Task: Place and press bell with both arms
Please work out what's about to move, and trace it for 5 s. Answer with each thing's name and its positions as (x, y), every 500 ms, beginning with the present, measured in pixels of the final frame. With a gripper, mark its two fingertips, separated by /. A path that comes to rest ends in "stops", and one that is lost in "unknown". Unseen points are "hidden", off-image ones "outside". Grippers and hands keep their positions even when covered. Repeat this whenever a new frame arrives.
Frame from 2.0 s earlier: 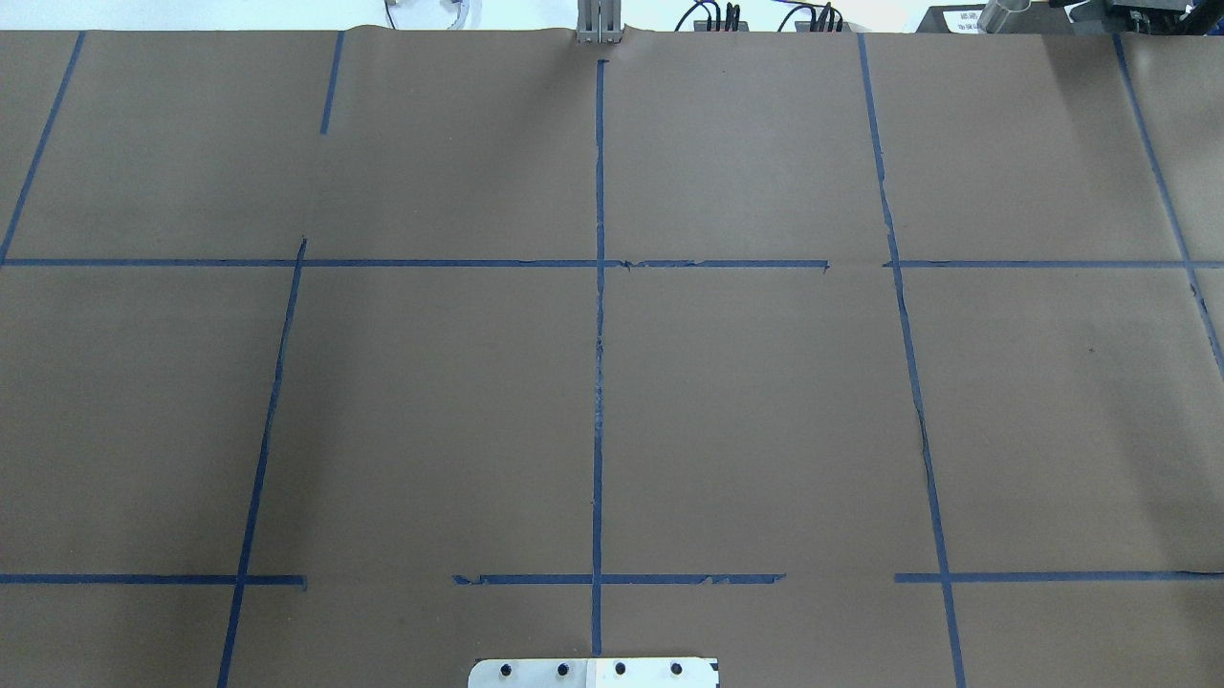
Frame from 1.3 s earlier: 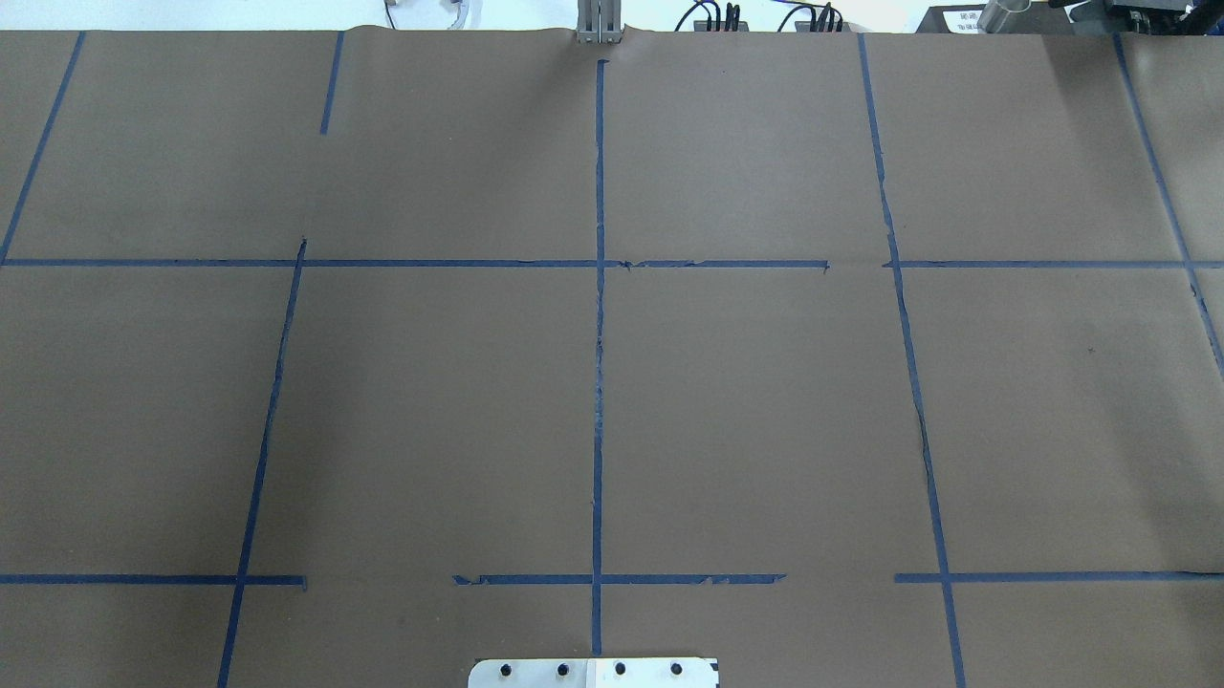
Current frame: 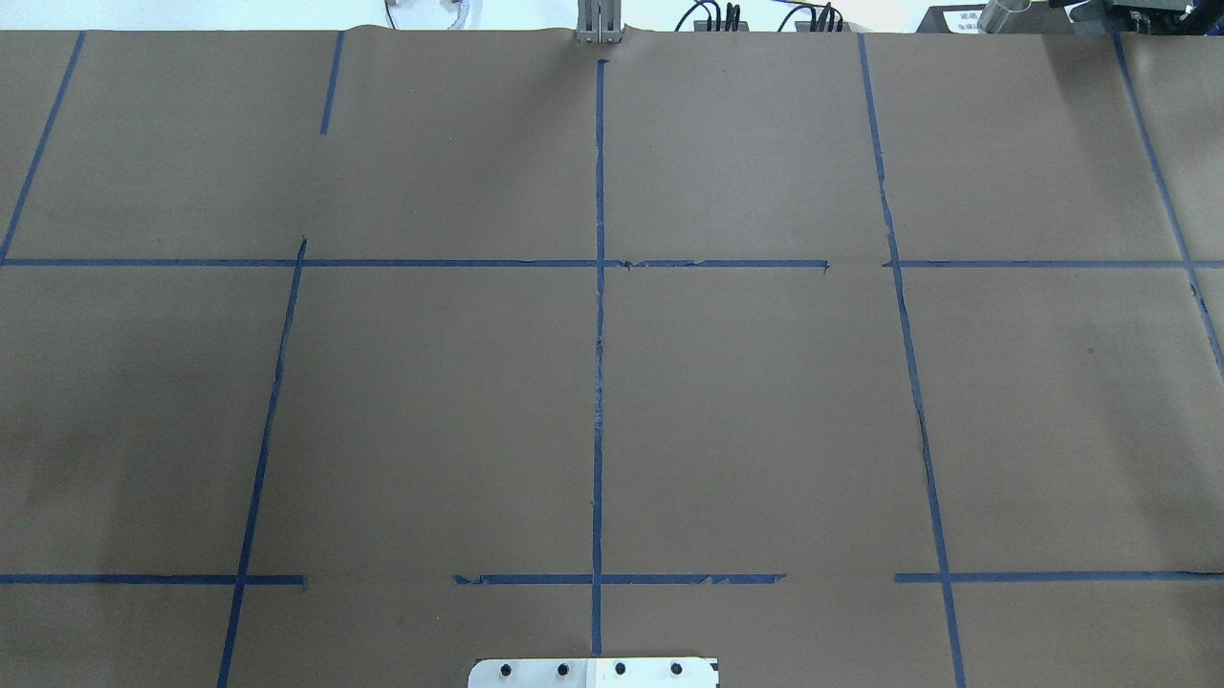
light blue bell: hidden hidden hidden hidden hidden hidden hidden hidden hidden (308, 319) (447, 312)
left gripper: outside outside outside outside outside outside outside outside outside (277, 322)/(342, 322) (417, 314)/(477, 314)

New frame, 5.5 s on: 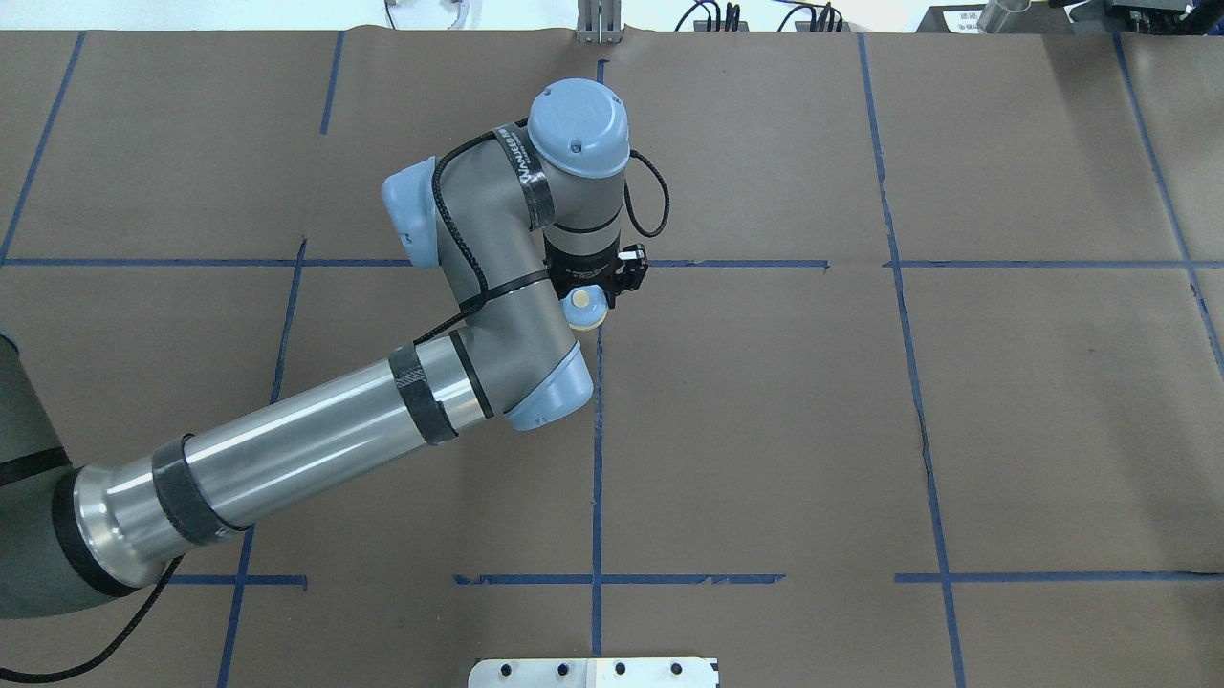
left gripper: (558, 306)/(612, 306) (568, 300)/(621, 300) (557, 287)/(610, 287) (429, 255)/(492, 260) (243, 231)/(325, 245) outside outside outside outside outside outside
right gripper: outside outside outside outside outside outside (712, 299)/(794, 302) (617, 288)/(679, 291) (594, 294)/(618, 294) (599, 300)/(606, 300) (599, 303)/(606, 303)

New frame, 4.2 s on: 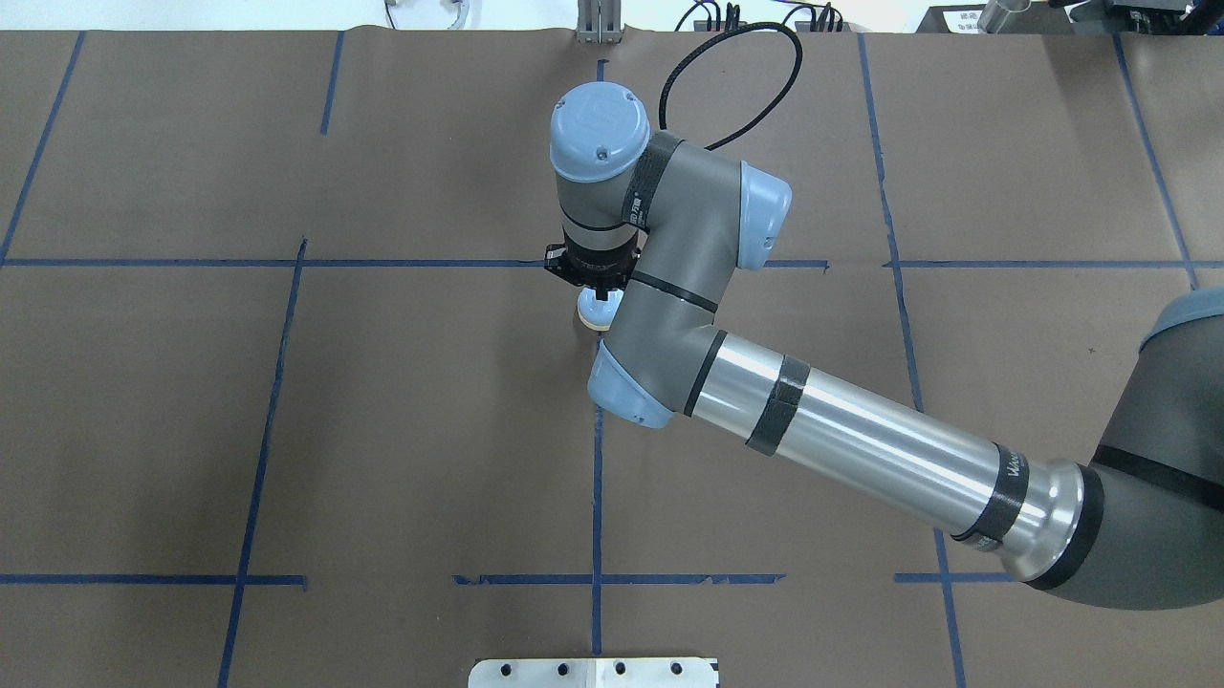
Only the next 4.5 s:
right gripper: (599, 298)/(606, 298) (599, 301)/(606, 301) (599, 304)/(606, 304) (630, 253)/(668, 253) (661, 202)/(729, 202) (786, 176)/(866, 170) outside outside outside outside

